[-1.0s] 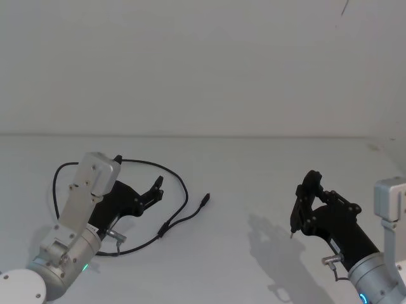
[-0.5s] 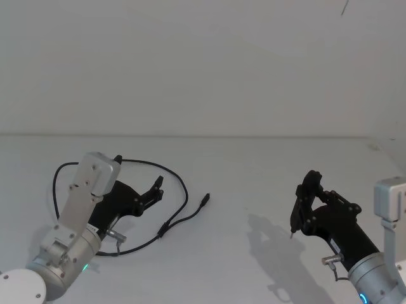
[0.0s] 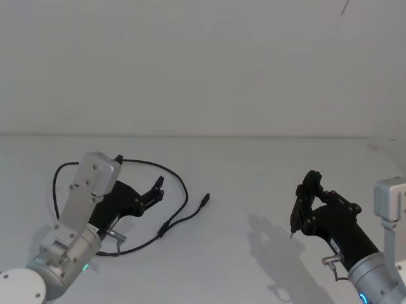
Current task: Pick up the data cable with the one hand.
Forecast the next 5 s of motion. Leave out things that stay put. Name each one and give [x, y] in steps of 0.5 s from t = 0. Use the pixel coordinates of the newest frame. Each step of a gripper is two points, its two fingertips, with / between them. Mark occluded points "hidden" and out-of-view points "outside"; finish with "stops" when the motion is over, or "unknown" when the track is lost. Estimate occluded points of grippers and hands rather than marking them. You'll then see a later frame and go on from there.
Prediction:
black data cable: [130, 207] [130, 207] [130, 207] [130, 207] [130, 207] [130, 207] [130, 207] [129, 207] [132, 205] [138, 202] [144, 200]
black test pen: [303, 202] [303, 202] [303, 202] [303, 202] [303, 202] [303, 202] [303, 202] [303, 202] [303, 189] [302, 168] [300, 148]
robot's left gripper: [123, 155]/[162, 177] [136, 163]/[172, 188] [146, 180]/[176, 210] [147, 186]/[172, 218] [156, 191]/[180, 223] [164, 195]/[187, 226] [171, 201]/[188, 225] [177, 209]/[183, 218] [178, 213]/[180, 215] [187, 205]/[188, 208] [204, 192]/[205, 194]
robot's right gripper: [301, 185]/[313, 182] [301, 185]/[313, 182] [301, 185]/[313, 182] [301, 185]/[313, 182] [301, 185]/[313, 182] [301, 185]/[313, 182] [301, 185]/[313, 182] [301, 185]/[313, 182] [301, 185]/[313, 182] [303, 159]/[316, 156] [299, 128]/[311, 125]

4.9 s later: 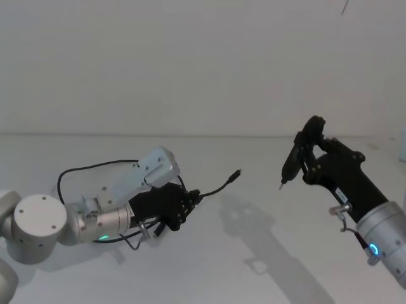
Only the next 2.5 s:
black data cable: [143, 200] [151, 199] stops
black test pen: [301, 151] [294, 137] [289, 131] [284, 128] [281, 131] [280, 134]
robot's left gripper: [201, 193]/[202, 196] [209, 190]/[210, 193] stops
robot's right gripper: [301, 132]/[313, 129] [293, 118]/[305, 114] [287, 111]/[299, 107] [282, 108]/[293, 104] [279, 112]/[290, 108] [276, 117]/[287, 112]

